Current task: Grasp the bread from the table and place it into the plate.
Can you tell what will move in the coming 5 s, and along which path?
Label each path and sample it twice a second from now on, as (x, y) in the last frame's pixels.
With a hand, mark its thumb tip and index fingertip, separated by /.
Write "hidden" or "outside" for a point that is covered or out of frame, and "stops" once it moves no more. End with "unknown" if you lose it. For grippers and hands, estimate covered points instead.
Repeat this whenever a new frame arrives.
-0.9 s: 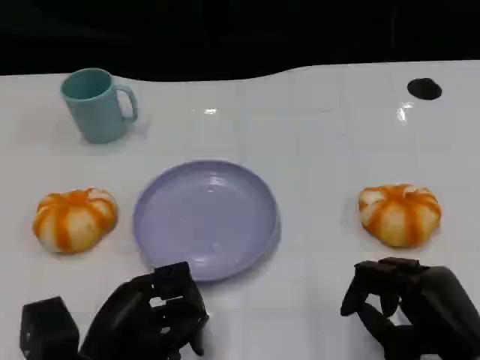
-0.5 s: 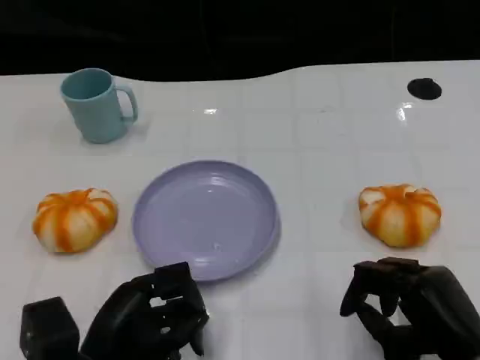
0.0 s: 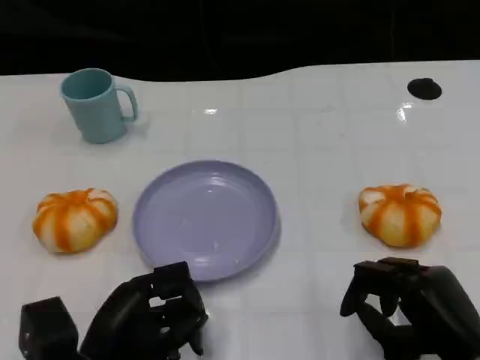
orange striped bread roll: (400, 215) (400, 215) (400, 215) (400, 215) (400, 215) (399, 215) (398, 213) (396, 212) (384, 210) (334, 206) (283, 202)
right black robot hand: (359, 307)/(343, 314) (355, 304)/(338, 309) (364, 281)/(346, 255) (379, 259)/(363, 203) (386, 257)/(374, 179) (384, 246)/(365, 174) (383, 243)/(366, 184) (383, 240)/(367, 193) (373, 237)/(359, 200) (323, 235)/(310, 200) (274, 233)/(262, 199)

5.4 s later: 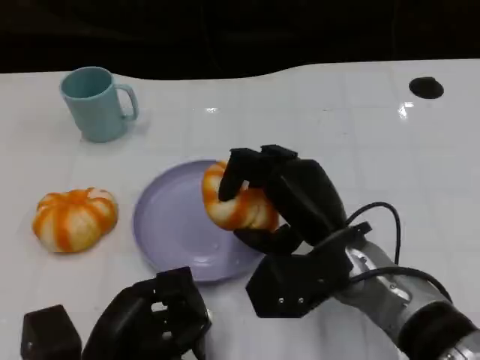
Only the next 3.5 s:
orange striped bread roll: (242, 199) (225, 206) (222, 220) (221, 225) stops
right black robot hand: (235, 232)/(223, 199) (225, 238)/(197, 193) (223, 239)/(198, 175) (256, 239)/(234, 179) (313, 238)/(292, 197) (342, 257)/(324, 234) (365, 282)/(349, 275) (378, 296)/(364, 299)

